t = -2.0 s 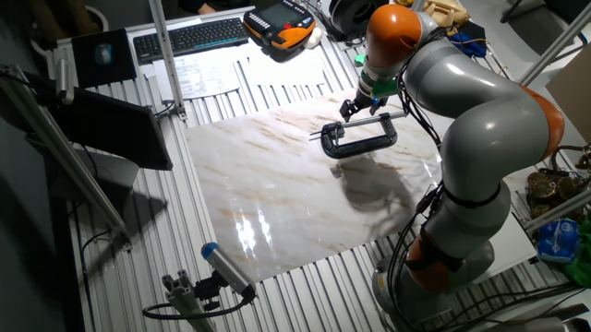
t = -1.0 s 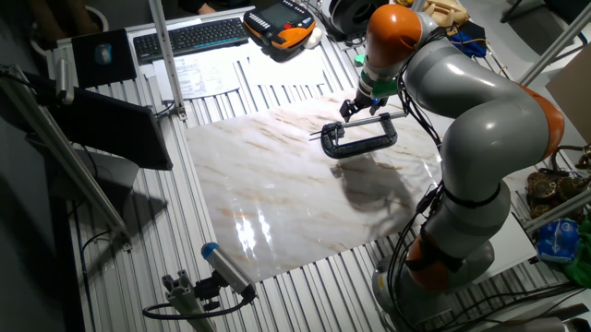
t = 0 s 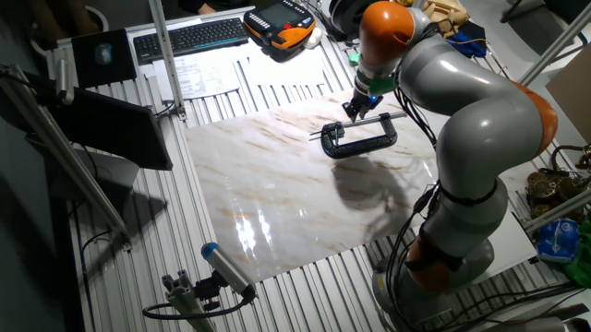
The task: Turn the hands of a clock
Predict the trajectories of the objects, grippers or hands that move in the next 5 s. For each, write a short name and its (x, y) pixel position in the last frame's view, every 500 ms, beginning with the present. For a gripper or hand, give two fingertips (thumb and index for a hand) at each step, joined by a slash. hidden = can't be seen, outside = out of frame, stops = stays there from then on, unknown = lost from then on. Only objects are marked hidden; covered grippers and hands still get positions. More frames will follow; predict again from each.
gripper: (352, 119)/(360, 117) (353, 121)/(353, 121) (348, 125)/(348, 125) (345, 126)/(345, 126) (340, 126)/(340, 126) (332, 127)/(332, 127) stops

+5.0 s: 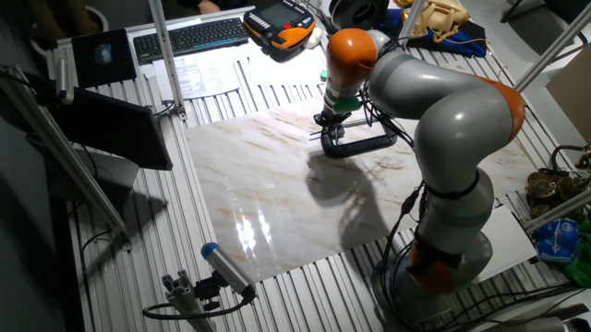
gripper: (328, 128)/(328, 128) (322, 130)/(322, 130) (319, 132)/(319, 132) (317, 131)/(317, 131) (315, 133)/(315, 133) stops

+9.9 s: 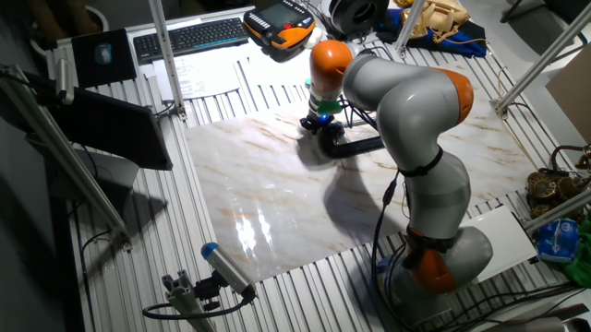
human hand: outside outside (240, 3)/(232, 2) (233, 4)/(223, 3) (225, 6)/(215, 4) outside outside outside outside outside outside

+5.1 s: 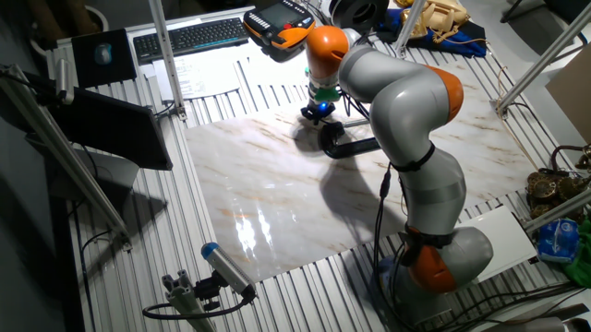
gripper: (316, 122)/(316, 122) (316, 121)/(316, 121) (317, 120)/(317, 120) (319, 118)/(319, 118) (321, 117)/(321, 117) (322, 116)/(322, 116) (323, 115)/(323, 115) stops

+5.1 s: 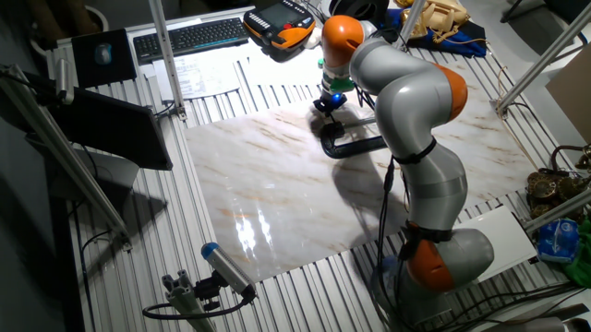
human hand: outside outside outside outside (198, 12)/(207, 13) (197, 12)/(207, 13) (197, 12)/(206, 13) (196, 12)/(205, 13) (193, 12)/(202, 14) (195, 17)/(205, 19) (198, 23)/(208, 25)

